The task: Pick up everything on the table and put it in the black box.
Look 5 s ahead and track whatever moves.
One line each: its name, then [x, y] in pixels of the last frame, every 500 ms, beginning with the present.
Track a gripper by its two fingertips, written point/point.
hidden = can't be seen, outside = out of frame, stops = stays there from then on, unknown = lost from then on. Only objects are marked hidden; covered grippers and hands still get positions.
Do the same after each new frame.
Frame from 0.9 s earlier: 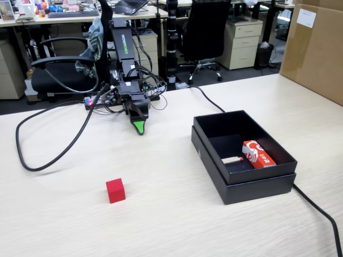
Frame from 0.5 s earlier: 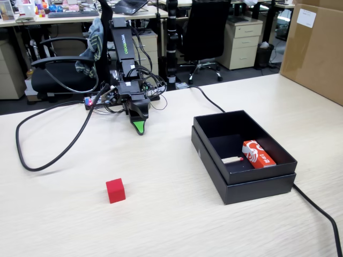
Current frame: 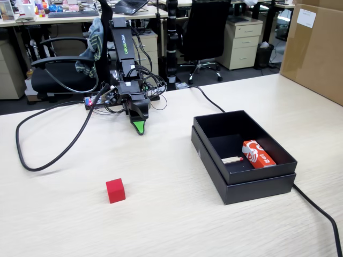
robot gripper: [141, 134]/[145, 118] [141, 134]/[145, 118] [141, 134]/[145, 118] [141, 134]/[145, 118] [143, 134]/[146, 119] [139, 130]/[144, 121] [125, 128]/[126, 122] [118, 148]/[118, 149] [113, 173]/[113, 183] [111, 185]/[114, 197] [112, 184]/[115, 195]

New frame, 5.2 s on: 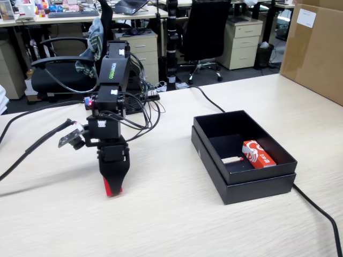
red cube: [113, 185] [148, 137] [191, 112] [223, 127] [221, 141] [222, 145] stops
robot gripper: [112, 184]/[115, 194] [146, 137]/[152, 143] [188, 112]/[198, 115] [220, 126]/[233, 128] [218, 133]/[234, 134] [215, 122]/[235, 116] [149, 107]/[154, 101] [139, 132]/[138, 124] [139, 135]/[138, 120] stops

